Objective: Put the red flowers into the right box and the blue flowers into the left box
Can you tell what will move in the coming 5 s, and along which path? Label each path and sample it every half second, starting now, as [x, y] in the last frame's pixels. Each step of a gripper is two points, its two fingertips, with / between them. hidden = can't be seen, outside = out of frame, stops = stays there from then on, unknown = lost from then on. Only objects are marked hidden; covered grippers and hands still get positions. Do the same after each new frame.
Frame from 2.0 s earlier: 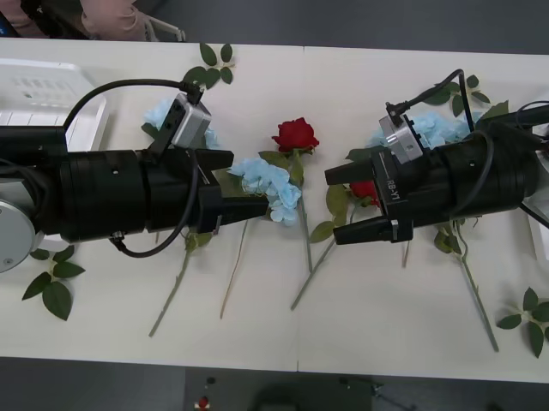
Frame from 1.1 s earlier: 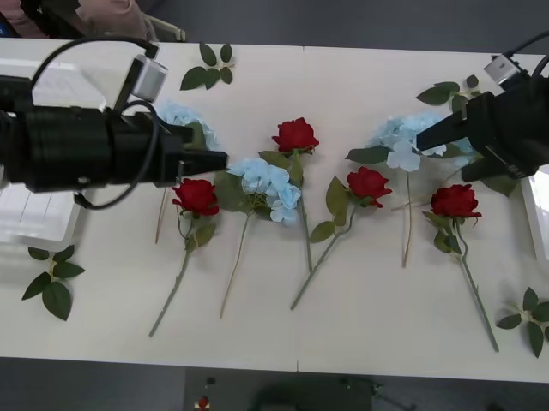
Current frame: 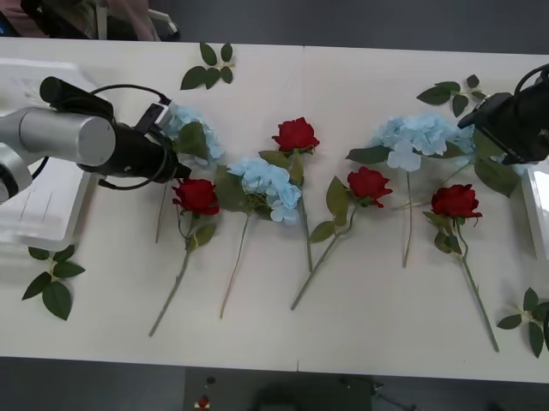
blue hydrangea: [180, 147] [182, 147] [184, 140] [17, 75] [7, 141] [10, 148] [12, 154] stops
blue hydrangea: [477, 156] [477, 156] [475, 153] [477, 153] [479, 144] [479, 81] [465, 31] [397, 39] [329, 46] [319, 44] [323, 40]
red rose: [458, 238] [458, 238] [458, 238] [458, 238] [474, 246] stops
robot's left gripper: [188, 171]/[154, 157] [195, 168]/[175, 158] [174, 153]/[174, 153] outside outside [64, 140]/[30, 116] [154, 158]/[123, 141] [184, 205]/[154, 179] [256, 140]/[230, 131] [322, 141]/[304, 133] [311, 147]/[311, 147]
robot's right gripper: [465, 125]/[504, 157] [465, 141]/[504, 171] [449, 157]/[488, 182] [444, 167]/[466, 182] [463, 166]/[463, 166] [470, 122]/[470, 122] [460, 44]/[460, 44] [350, 75]/[350, 75] [305, 83]/[305, 83] [301, 77]/[301, 77] [302, 74]/[302, 74]

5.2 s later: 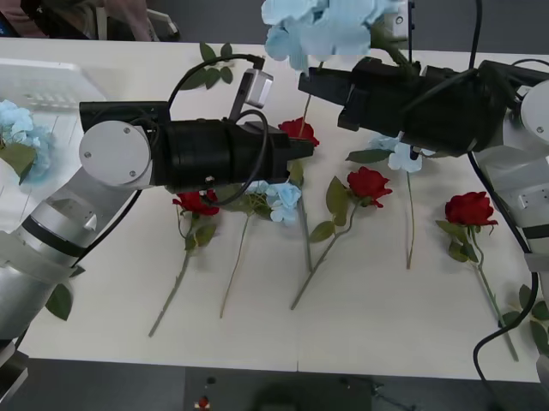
blue hydrangea: [324, 39] [148, 31] [63, 78] [46, 127] [41, 137] stops
red rose: [474, 246] [474, 246] [474, 246] [474, 246] [475, 246] [476, 240] [477, 231] [506, 181] hidden hidden hidden
red rose: [190, 231] [190, 231] [190, 231] [190, 231] [190, 231] [191, 230] [193, 228] [194, 226] [195, 225] [199, 223] [204, 220]
robot's left gripper: [311, 145]/[311, 145] [126, 126]/[126, 126] outside outside [5, 160]/outside [121, 140]/[89, 121] [192, 216]/[161, 191] [222, 234]/[191, 205] [210, 238]/[188, 214] [211, 241]/[194, 222] [210, 217]/[210, 217]
robot's right gripper: [300, 76]/[304, 73] [286, 85]/[308, 66] [404, 189]/[440, 176] [457, 239]/[502, 218] [465, 244]/[509, 228] [469, 247]/[512, 236] [472, 223]/[477, 222] [488, 185]/[488, 185] outside outside outside

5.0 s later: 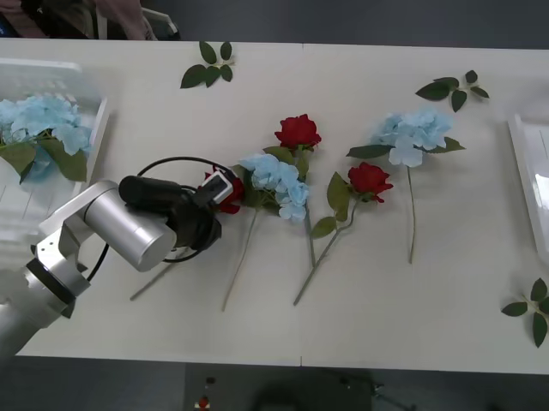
red rose: [204, 220] [207, 161] [274, 77] [318, 38] [327, 26] [330, 21] [330, 21] [334, 19] [337, 16] [419, 38] [522, 58]
robot's left gripper: [210, 217]/[210, 217] [196, 169]/[195, 168] [303, 66]/[302, 66] [330, 8]/[329, 8] [333, 8]/[333, 9] [333, 9]/[333, 9] [333, 9]/[332, 9] [333, 9]/[332, 9] outside/[315, 1] [277, 10]/[243, 34] [234, 220]/[205, 201]
robot's right gripper: outside outside [461, 96]/[494, 101] [437, 87]/[457, 97] [357, 126]/[379, 118] [300, 126]/[327, 113] [266, 121]/[283, 113] [277, 113]/[278, 113] [281, 112]/[282, 112] [374, 137]/[374, 136] outside

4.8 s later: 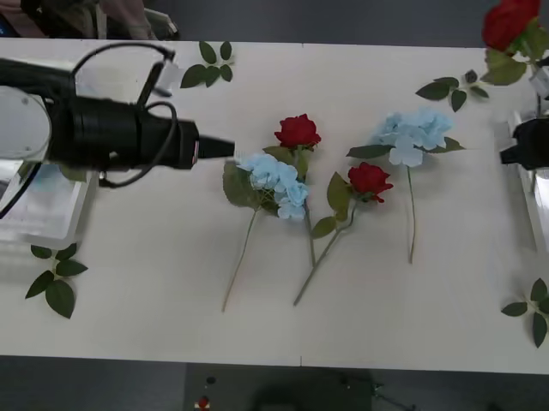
blue hydrangea: [262, 199] [262, 199] [262, 199] [262, 199] [261, 191] [45, 133] [4, 174] [3, 182] stops
blue hydrangea: [408, 153] [408, 153] [408, 153] [408, 153] [408, 153] [408, 153] [408, 153] [408, 153] [406, 154] [412, 139] [460, 63]
robot's left gripper: [231, 149]/[201, 142] [253, 234]/[223, 210] [272, 229]/[242, 205] [264, 221]/[255, 212] [247, 200]/[247, 200] [14, 132]/[14, 132] outside [40, 181]/[15, 141] [196, 156]/[165, 130] [270, 158]/[230, 143] [304, 150]/[263, 141]
robot's right gripper: [506, 157]/[507, 157] outside outside outside [514, 166]/outside [412, 167]/[449, 169] [399, 165]/[435, 168] [400, 171]/[434, 175] [393, 178]/[406, 179] [405, 165]/[406, 165] [447, 98]/[447, 98]

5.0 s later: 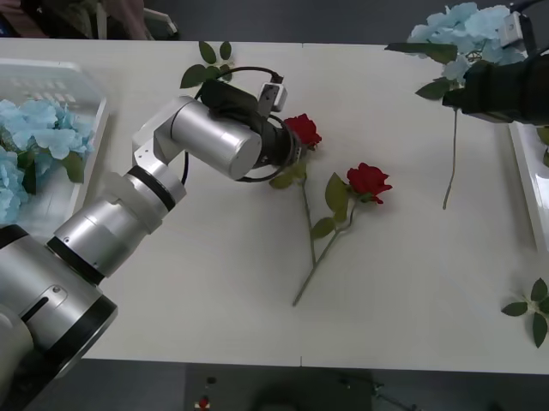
blue hydrangea: [460, 63] [388, 67] [373, 52] [352, 54] [344, 61] [338, 65] [222, 80] [49, 87] [8, 114] [3, 147] hidden
robot's left gripper: [304, 150]/[263, 141] [304, 139]/[262, 130] [282, 200]/[242, 193] [358, 186]/[315, 184] [349, 170]/[330, 169] [340, 168]/[340, 168] [204, 160]/[204, 160] [14, 167]/[14, 166] outside outside outside
robot's right gripper: [447, 98]/[447, 98] [378, 111]/[378, 111] [353, 95]/[353, 95] [336, 98]/[336, 98] [325, 110]/[325, 110] [325, 108]/[326, 107] [316, 108]/[335, 101] [350, 165]/[381, 170] [331, 193]/[371, 197] [327, 199]/[365, 205] [335, 198]/[370, 208]

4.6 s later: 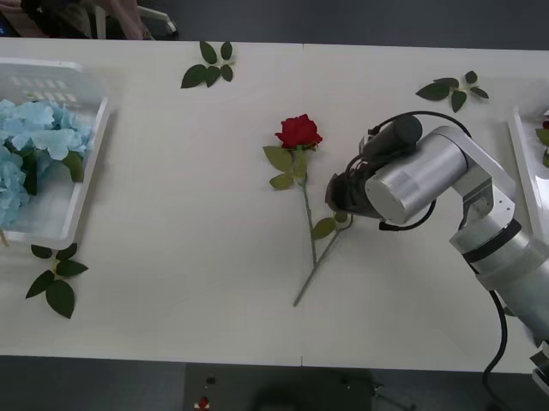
red rose: [347, 211] [346, 209] [345, 207] [343, 205] [442, 120] hidden hidden hidden hidden hidden hidden
robot's left gripper: outside [25, 124]/outside [202, 191]/[174, 170] [263, 198]/[236, 170] [280, 189]/[253, 167] [290, 172]/[264, 160] [304, 179]/[275, 170] [318, 171]/[288, 165] [311, 173]/[282, 163] [315, 171]/[289, 154] [308, 166]/[280, 148]
robot's right gripper: [330, 198]/[368, 205] [336, 200]/[369, 209] [338, 201]/[347, 204] [347, 198]/[348, 199] [449, 114]/[450, 114] outside outside outside [530, 101]/outside [467, 66]/[492, 61] [433, 89]/[445, 84]

